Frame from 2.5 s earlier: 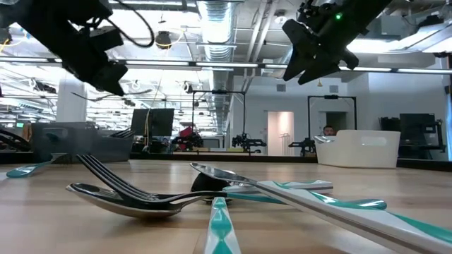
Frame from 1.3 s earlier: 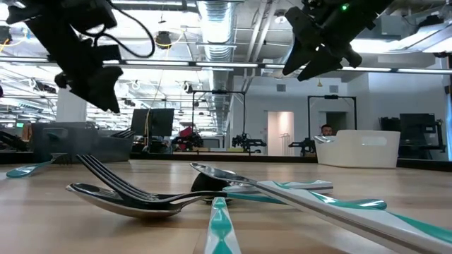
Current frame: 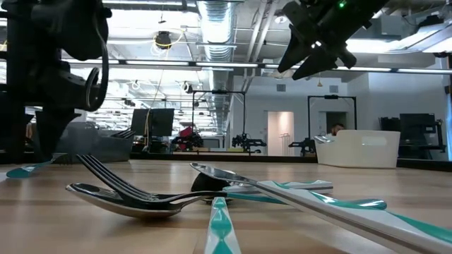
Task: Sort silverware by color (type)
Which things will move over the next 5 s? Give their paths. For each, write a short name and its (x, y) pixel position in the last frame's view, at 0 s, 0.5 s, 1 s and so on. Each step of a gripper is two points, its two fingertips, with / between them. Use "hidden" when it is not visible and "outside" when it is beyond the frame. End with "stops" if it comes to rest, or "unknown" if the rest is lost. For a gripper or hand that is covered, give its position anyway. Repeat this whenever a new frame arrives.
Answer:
fork with teal handle: (40, 166) (45, 164) (154, 159) (212, 163) (247, 165) (236, 163) (161, 92) (110, 100) hidden hidden hidden
robot's left gripper: (47, 156)/(19, 162) (57, 157)/(33, 167) (121, 133)/(107, 143) (206, 112)/(201, 115) (242, 145)/(238, 152) (225, 168)/(225, 168) (170, 97)/(170, 97) (108, 104)/(108, 104) (97, 112)/(102, 115) (122, 110)/(129, 113) (173, 62)/(174, 58)
robot's right gripper: (279, 70)/(293, 78) (279, 69)/(293, 76) (284, 68)/(297, 75) (294, 74)/(306, 80) (329, 78)/(339, 84) (321, 80)/(333, 85) (312, 77)/(326, 82) (310, 76)/(324, 81) (307, 74)/(321, 80) (303, 76)/(318, 83) (258, 99)/(270, 109)

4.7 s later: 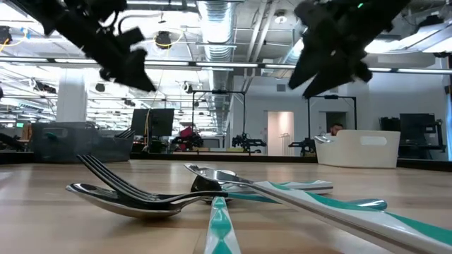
fork with teal handle: (222, 193) (222, 193) (222, 193) (222, 193) (225, 193) (237, 189) (249, 185) (253, 185) stops
knife with teal and white patterned handle: (335, 213) (335, 213) (335, 213) (335, 213) (325, 206) (320, 196) (297, 126) (245, 57) (221, 42) (218, 44) (202, 47)
spoon with teal and white patterned handle: (198, 196) (198, 196) (198, 196) (198, 196) (208, 194) (234, 188) (251, 184) stops
spoon with teal and white patterned handle: (220, 215) (220, 215) (220, 215) (220, 215) (234, 216) (238, 215) (232, 212) stops
robot's left gripper: (149, 92)/(154, 92) (172, 49)/(170, 42) (145, 37)/(132, 26) (158, 52)/(150, 46) (160, 49)/(153, 42) (160, 53)/(154, 48) (160, 56)/(156, 51) (178, 39)/(178, 31) (195, 20)/(195, 11) (198, 6)/(198, 6) (197, 10)/(197, 10)
robot's right gripper: (291, 88)/(305, 96) (235, 104)/(246, 112) (205, 125)/(221, 137) (333, 148)/(324, 168) (326, 222)/(322, 223) (335, 226)/(336, 224) (289, 105)/(292, 107) (241, 64)/(245, 65) (219, 48)/(224, 49) (218, 47)/(222, 47) (215, 49)/(218, 50)

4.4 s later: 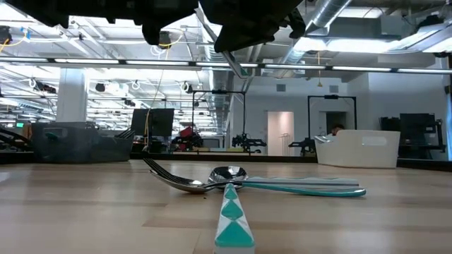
fork with teal handle: (253, 185) (253, 185) (253, 185) (253, 185) (253, 185) (253, 185) (253, 185) (258, 181) (237, 182) stops
knife with teal and white patterned handle: (221, 44) (205, 46) (179, 62) (14, 44) hidden hidden hidden hidden hidden hidden hidden
spoon with teal and white patterned handle: (254, 183) (254, 183) (254, 183) (254, 183) (254, 183) (254, 183) (254, 183) (263, 182) (232, 126) (240, 79) (306, 90)
spoon with teal and white patterned handle: (232, 210) (232, 210) (232, 210) (232, 210) (232, 210) (232, 210) (232, 210) (223, 201) (213, 205) stops
robot's left gripper: (197, 9)/(198, 7) (197, 10)/(197, 10) (179, 24)/(179, 23) outside outside outside (52, 44)/(35, 31) (94, 62)/(82, 52) (130, 47)/(126, 39) (149, 70)/(152, 63) (147, 82)/(148, 77)
robot's right gripper: (218, 47)/(223, 47) (215, 48)/(219, 49) (204, 52)/(217, 56) (205, 61)/(222, 64) (201, 68)/(218, 72) (212, 100)/(227, 104) (268, 141)/(271, 142) (278, 196)/(279, 194) (245, 131)/(246, 131) (239, 83)/(241, 82) (321, 85)/(322, 84)

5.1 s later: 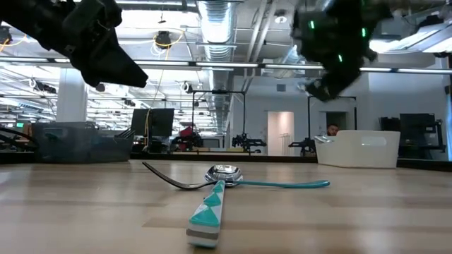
fork with teal handle: (237, 182) (237, 182) (237, 182) (237, 182) (238, 182) (239, 182) (303, 179) (380, 178) (420, 184) stops
spoon with teal and white patterned handle: (321, 94) (342, 132) hidden hidden hidden hidden hidden hidden hidden hidden hidden
spoon with teal and white patterned handle: (213, 205) (213, 205) (213, 205) (213, 205) (206, 205) (199, 204) (247, 150) (305, 95) (338, 105) (350, 125) hidden
robot's left gripper: (145, 84)/(147, 79) (145, 87)/(147, 83) (144, 90)/(146, 86) (143, 88)/(147, 85) (142, 91)/(145, 88) (141, 92)/(144, 89) (141, 92)/(144, 89) (140, 93)/(143, 91) (138, 95)/(142, 93) stops
robot's right gripper: (331, 95)/(332, 94) (347, 130)/(351, 128) (318, 126)/(329, 125) (266, 92)/(270, 100) (221, 141)/(232, 147) (227, 172)/(237, 180) (248, 148)/(248, 149) (280, 48)/(280, 48) (323, 74)/(323, 74) (327, 111)/(328, 107) (326, 114)/(327, 114)

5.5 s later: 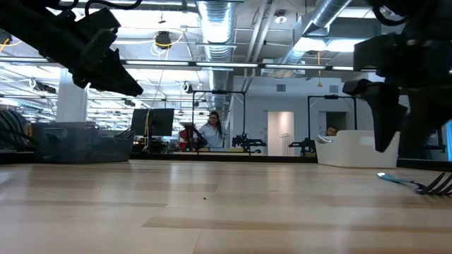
fork with teal handle: (420, 184) (407, 186) (392, 187) (385, 188) (389, 188) (306, 170) (200, 158) (145, 165) (149, 160) (137, 133) (116, 99)
robot's left gripper: (137, 93)/(141, 92) (138, 94)/(142, 92) (138, 95)/(142, 94) (138, 92)/(142, 93) (135, 96)/(140, 98) (135, 99)/(140, 100) (152, 100)/(153, 98) (133, 134)/(127, 133) (137, 173)/(135, 176) (153, 113)/(153, 113) (105, 104)/(105, 104)
robot's right gripper: (401, 154)/(379, 149) (428, 197)/(396, 191) (387, 196)/(361, 190) (365, 161)/(330, 156) (384, 194)/(346, 188) (318, 187)/(317, 187) (206, 76)/(206, 76) (176, 116)/(183, 119) (174, 116)/(181, 119) (219, 84)/(223, 85) (241, 99)/(245, 99)

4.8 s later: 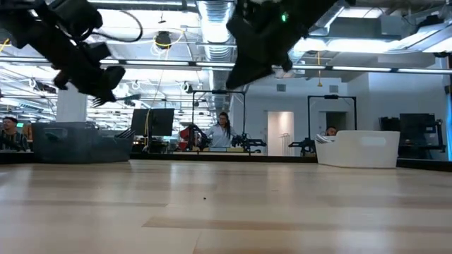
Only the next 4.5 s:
robot's left gripper: (116, 99)/(116, 99) (100, 115)/(103, 115) (134, 81)/(138, 78) (118, 41)/(115, 36) (118, 32)/(116, 29) (118, 36)/(116, 33) (120, 50)/(118, 47) (124, 65)/(122, 62) (127, 82)/(126, 80) (127, 87)/(127, 85)
robot's right gripper: (228, 86)/(232, 87) (261, 105)/(264, 106) (287, 55)/(289, 59) (333, 5)/(333, 8) (352, 33)/(352, 33) (341, 43)/(341, 44) (349, 59)/(348, 59) (354, 66)/(354, 67) (354, 79)/(353, 80) (354, 81)/(353, 82)

